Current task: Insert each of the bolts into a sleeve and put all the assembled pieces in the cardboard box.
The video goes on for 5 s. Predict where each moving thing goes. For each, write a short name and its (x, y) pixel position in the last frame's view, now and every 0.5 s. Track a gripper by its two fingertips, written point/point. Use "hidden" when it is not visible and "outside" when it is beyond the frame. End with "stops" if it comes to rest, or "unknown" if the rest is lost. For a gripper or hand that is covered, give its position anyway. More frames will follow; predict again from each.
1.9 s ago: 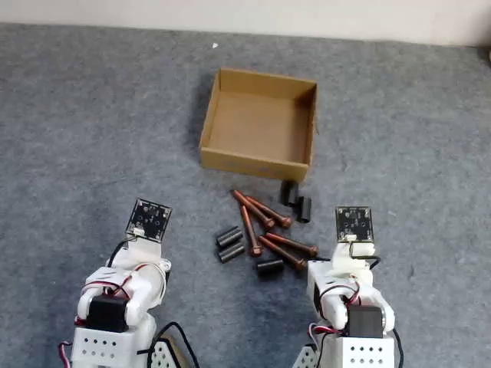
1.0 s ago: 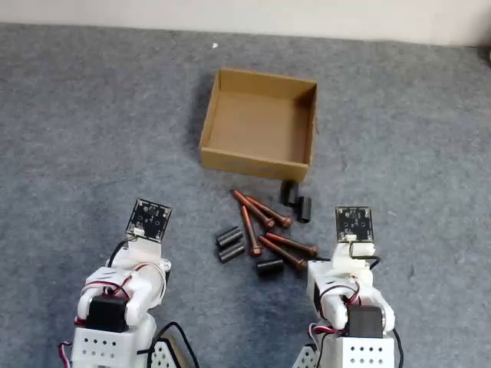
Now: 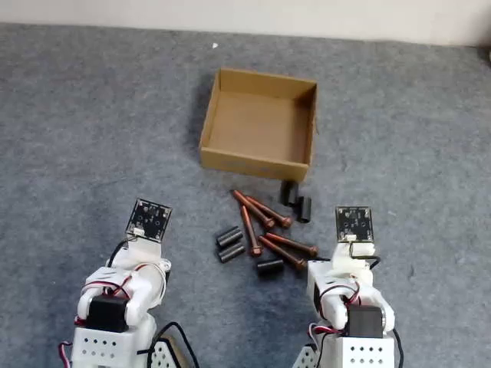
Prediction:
left gripper: (147, 265)/(155, 268) (147, 265)/(155, 268) (147, 265)/(155, 268) (147, 265)/(155, 268) (147, 265)/(155, 268) (147, 265)/(155, 268) (147, 265)/(155, 268) (147, 265)/(155, 268) (160, 215)/(164, 222) (185, 202)/(189, 216) (224, 192)/(229, 216)
right gripper: (333, 268)/(341, 268) (335, 244)/(356, 246) (314, 228)/(342, 228) (297, 209)/(322, 205) (295, 209)/(317, 206) (299, 206)/(313, 206) (342, 202)/(356, 202) (357, 228)/(371, 231) (368, 232)/(381, 238) (371, 234)/(384, 240) (374, 235)/(387, 242)

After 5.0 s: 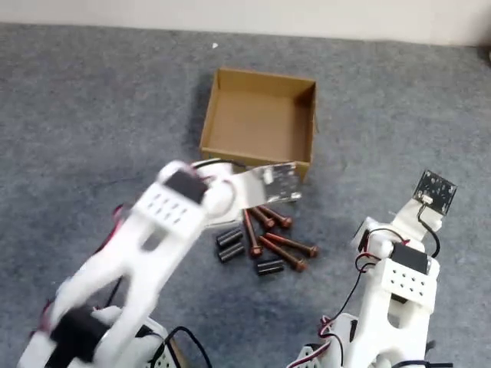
black sleeve: hidden hidden hidden hidden hidden hidden hidden (351, 163) (264, 191) (241, 210) (243, 210)
copper bolt: (269, 212) (269, 212) (269, 212) (269, 212) hidden hidden hidden (190, 149) (180, 150) (221, 177) (233, 188)
left gripper: (224, 192)/(229, 216) (259, 197)/(259, 219) (261, 199)/(260, 217) (263, 199)/(261, 214) (265, 195)/(264, 207) (267, 192)/(267, 201) (227, 172)/(233, 178) (185, 146)/(197, 149) (173, 143)/(186, 141) (216, 171)/(227, 170) (226, 179)/(240, 179)
right gripper: (374, 235)/(387, 242) (379, 237)/(391, 244) (379, 237)/(391, 244) (379, 237)/(391, 244) (379, 237)/(391, 244) (379, 237)/(391, 244) (385, 208)/(398, 214) (340, 160)/(359, 160) (255, 191)/(273, 183) (232, 212)/(249, 200) (233, 212)/(249, 200)

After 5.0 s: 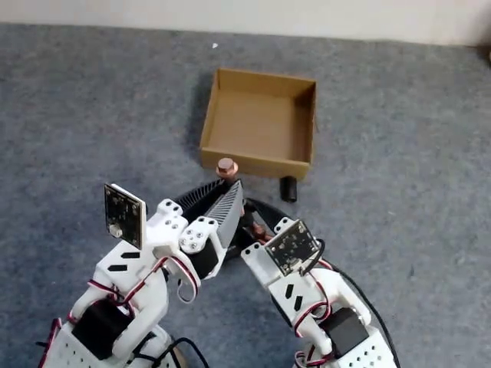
black sleeve: (243, 210) (241, 208) (239, 210) (239, 214) (255, 209) (278, 186) (273, 124) hidden (285, 140) hidden hidden
copper bolt: (233, 188) (226, 178) (227, 198) (235, 215) (256, 209) (278, 185) (274, 122) (280, 120) (285, 139) hidden hidden
left gripper: (226, 179)/(240, 179) (219, 170)/(231, 170) (221, 189)/(234, 188) (224, 206)/(248, 212) (188, 201)/(217, 216) (133, 200)/(139, 202) (127, 204)/(133, 205) stops
right gripper: (233, 212)/(249, 200) (232, 209)/(249, 196) (230, 212)/(245, 198) (230, 214)/(245, 199) (247, 207)/(267, 194) (268, 183)/(288, 177) (267, 125)/(283, 120) (273, 120)/(291, 116) (275, 123)/(301, 118) (272, 164)/(298, 158) (276, 187)/(300, 182)

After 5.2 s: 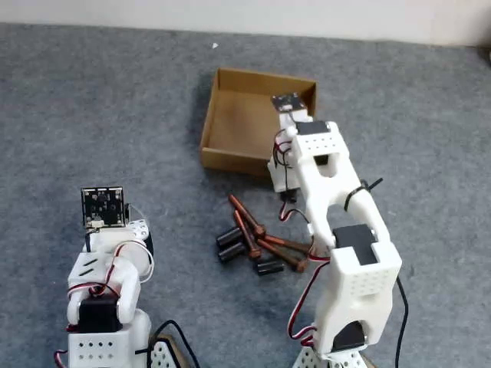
black sleeve: (288, 189) (295, 192) (298, 193) hidden hidden hidden hidden hidden hidden hidden (297, 184)
copper bolt: (247, 215) (247, 215) (247, 215) (247, 215) (247, 215) (247, 215) (247, 215) hidden hidden hidden (204, 147)
left gripper: (127, 204)/(133, 205) (127, 204)/(133, 205) (135, 205)/(140, 207) (164, 209)/(169, 214) (207, 210)/(212, 222) (233, 210)/(234, 229) (245, 210)/(242, 226) (244, 201)/(243, 210) (233, 173)/(237, 182) (207, 153)/(216, 157) (196, 137)/(210, 136)
right gripper: (279, 192)/(302, 187) (288, 192)/(302, 189) (303, 193)/(317, 192) (348, 195)/(361, 198) (374, 198)/(387, 204) (380, 200)/(392, 206) (382, 200)/(394, 207) (382, 200)/(394, 207) (382, 200)/(394, 207) (347, 181)/(364, 184) (288, 180)/(306, 177)

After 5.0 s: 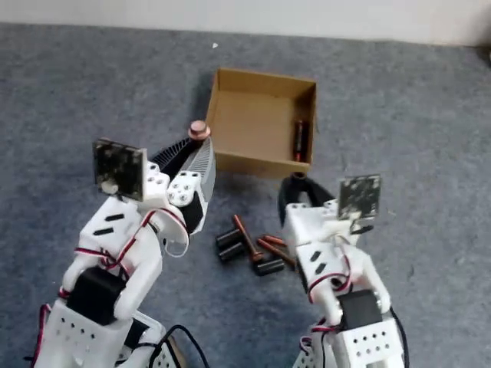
black sleeve: (297, 184) (258, 197) (251, 200) (251, 201) (251, 203) (273, 203) (298, 203) (297, 179) (293, 140) hidden hidden
copper bolt: (204, 147) (228, 159) (244, 166) (247, 175) (250, 192) (274, 200) (298, 202) (297, 179) (293, 138) (290, 137) (287, 138)
left gripper: (196, 137)/(210, 136) (219, 147)/(232, 145) (236, 154)/(248, 152) (235, 166)/(256, 169) (233, 188)/(267, 199) (190, 192)/(231, 197) (143, 200)/(186, 193) (140, 214)/(183, 205) (143, 215)/(185, 205) stops
right gripper: (288, 180)/(306, 177) (249, 197)/(266, 186) (242, 201)/(258, 187) (242, 202)/(259, 187) (242, 202)/(261, 186) (264, 201)/(284, 191) (288, 200)/(308, 197) (286, 177)/(307, 174) (281, 140)/(303, 135) (280, 139)/(300, 135) (279, 141)/(297, 137)

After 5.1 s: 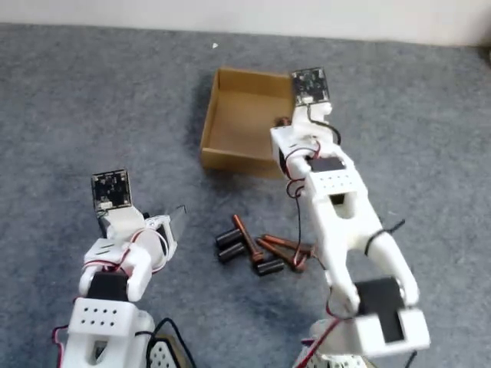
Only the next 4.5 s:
black sleeve: (229, 237) (229, 237) (229, 237) (229, 237) hidden hidden hidden hidden hidden (378, 229)
left gripper: (145, 214)/(185, 205) (133, 214)/(172, 202) (119, 217)/(158, 202) (104, 220)/(142, 202) (104, 220)/(141, 202) (104, 220)/(141, 202) (104, 220)/(141, 202) (111, 218)/(149, 203) (150, 206)/(186, 208) (194, 198)/(225, 217)
right gripper: (278, 142)/(296, 138) (276, 170)/(304, 164) (264, 213)/(288, 202) (243, 247)/(259, 227) (228, 253)/(237, 229) (225, 249)/(231, 227) (230, 238)/(234, 224) (251, 216)/(260, 205) (311, 222)/(323, 217) (370, 227)/(386, 227)

